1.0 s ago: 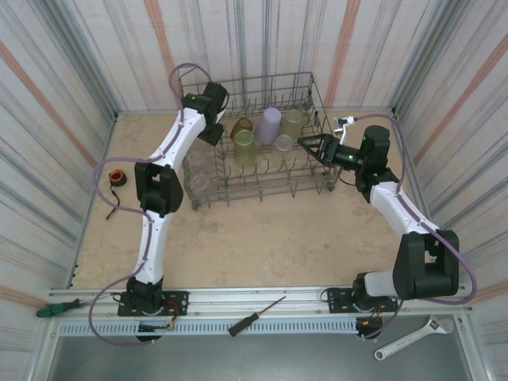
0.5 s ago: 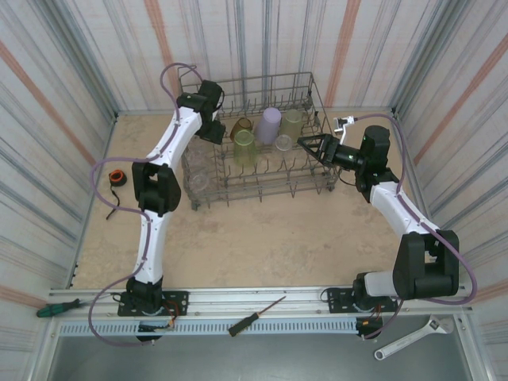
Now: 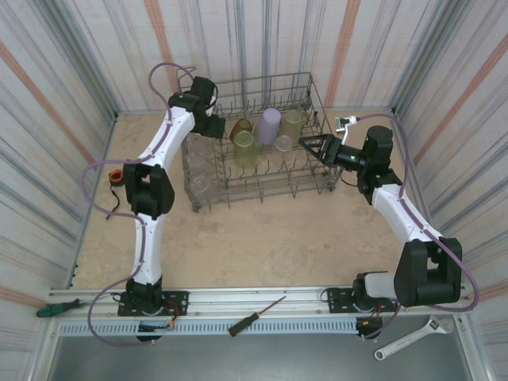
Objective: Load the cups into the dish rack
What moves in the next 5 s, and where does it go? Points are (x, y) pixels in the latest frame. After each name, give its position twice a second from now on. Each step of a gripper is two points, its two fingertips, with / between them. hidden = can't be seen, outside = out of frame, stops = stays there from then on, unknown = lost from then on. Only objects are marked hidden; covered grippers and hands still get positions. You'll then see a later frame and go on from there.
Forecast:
robot's left gripper: (193, 129)/(219, 133) (188, 99)/(216, 100) (187, 94)/(216, 94) (148, 105)/(180, 99) (130, 154)/(158, 142) (134, 179)/(161, 170) (139, 181)/(167, 175) (141, 181)/(168, 176) (147, 176)/(174, 174) (153, 178)/(180, 178) (154, 178)/(180, 177)
robot's right gripper: (300, 141)/(306, 147) (302, 142)/(308, 149) (303, 142)/(310, 149) (325, 135)/(336, 143) (356, 131)/(374, 144) (367, 154)/(388, 170) (351, 162)/(378, 171) (349, 164)/(377, 172) (354, 173)/(381, 181) (346, 176)/(372, 181) (343, 174)/(369, 178)

